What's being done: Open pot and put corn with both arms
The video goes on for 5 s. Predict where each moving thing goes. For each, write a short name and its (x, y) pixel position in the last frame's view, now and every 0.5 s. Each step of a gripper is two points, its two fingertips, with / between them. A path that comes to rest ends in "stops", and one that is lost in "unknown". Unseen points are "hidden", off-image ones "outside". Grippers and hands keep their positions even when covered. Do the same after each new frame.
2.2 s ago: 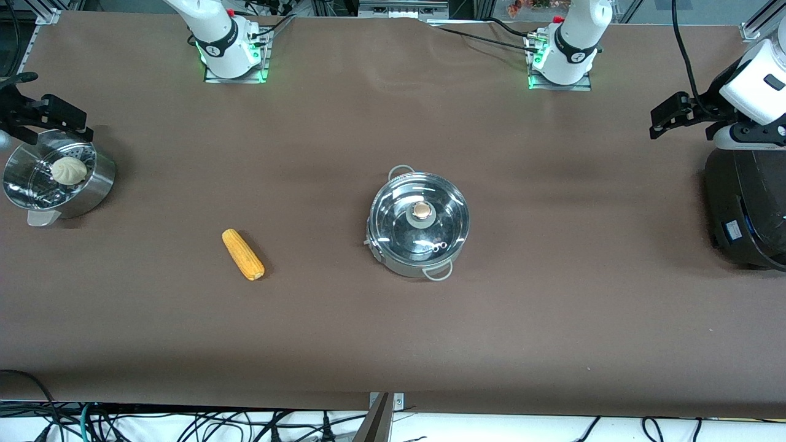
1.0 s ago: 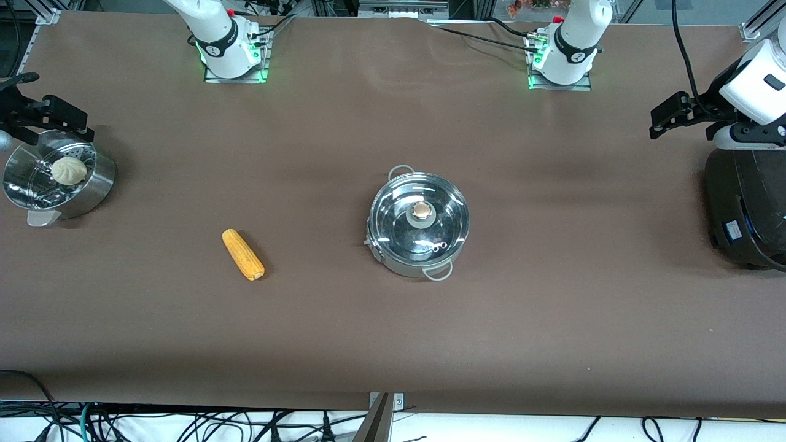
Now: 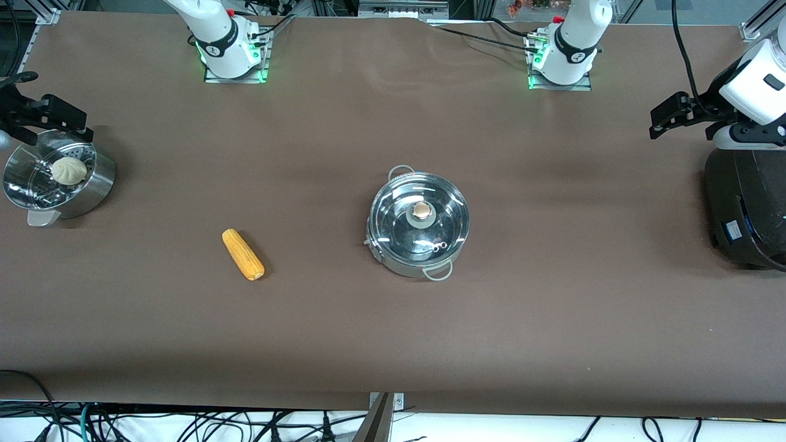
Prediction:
glass pot lid with knob: (420, 219) (420, 219) (420, 219) (420, 219) (420, 219) (420, 219) (420, 219) (422, 217) (425, 215) (428, 213) (501, 214)
robot's left gripper: (653, 133)/(705, 135) (640, 131)/(691, 134) (540, 146)/(583, 160) (445, 170)/(486, 185) (413, 198)/(452, 207) (401, 205)/(438, 216) (402, 209)/(437, 220) (401, 205)/(434, 216) (411, 210)/(430, 216) (417, 198)/(437, 204) (487, 196)/(508, 203)
robot's right gripper: (38, 140)/(89, 138) (38, 141)/(89, 138) (41, 142)/(93, 138) (61, 154)/(111, 149) (100, 180)/(145, 173) (160, 204)/(203, 192) (165, 225)/(207, 211) (182, 245)/(221, 230) (213, 270)/(248, 253) (239, 278)/(269, 258) (233, 277)/(262, 255)

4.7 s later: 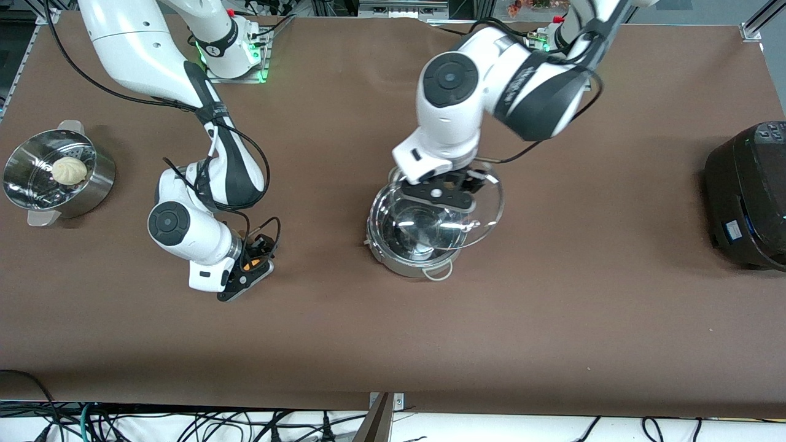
yellow corn cob: (243, 254) (243, 254) (243, 254) (242, 254) (241, 253) (238, 251) (243, 237) (284, 219) (320, 200) (352, 189) (386, 188)
glass pot lid with knob: (447, 205) (531, 219) (580, 236) (576, 230) (572, 225) stops
robot's left gripper: (436, 187)/(458, 192) (522, 208)/(543, 218) (579, 227)/(597, 239) (571, 215)/(586, 226) (565, 212)/(579, 221) (567, 212)/(583, 222) (568, 206)/(596, 225) (593, 183)/(629, 205) (612, 161)/(657, 175) (657, 157)/(709, 164) (650, 153)/(701, 155)
robot's right gripper: (239, 277)/(268, 256) (228, 277)/(256, 256) (232, 271)/(259, 251) (237, 268)/(263, 248) (242, 265)/(253, 257) (243, 259)/(244, 258) (251, 248)/(252, 247) (290, 228)/(291, 228) (323, 210)/(324, 209) (349, 196)/(351, 195) (385, 188)/(387, 187)

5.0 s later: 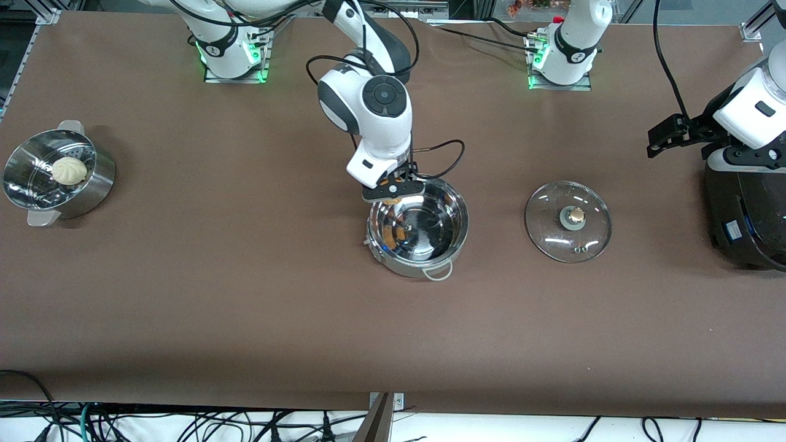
yellow corn cob: (388, 188) (399, 204) (405, 214) (408, 219) stops
robot's right gripper: (387, 188)/(388, 188) (396, 208)/(397, 208) (405, 215)/(406, 215) (407, 222)/(409, 222) (399, 224)/(416, 222) (388, 225)/(421, 219) (367, 228)/(402, 220) (306, 229)/(348, 218) (191, 231)/(238, 224) (85, 222)/(135, 221) (39, 167)/(91, 169)

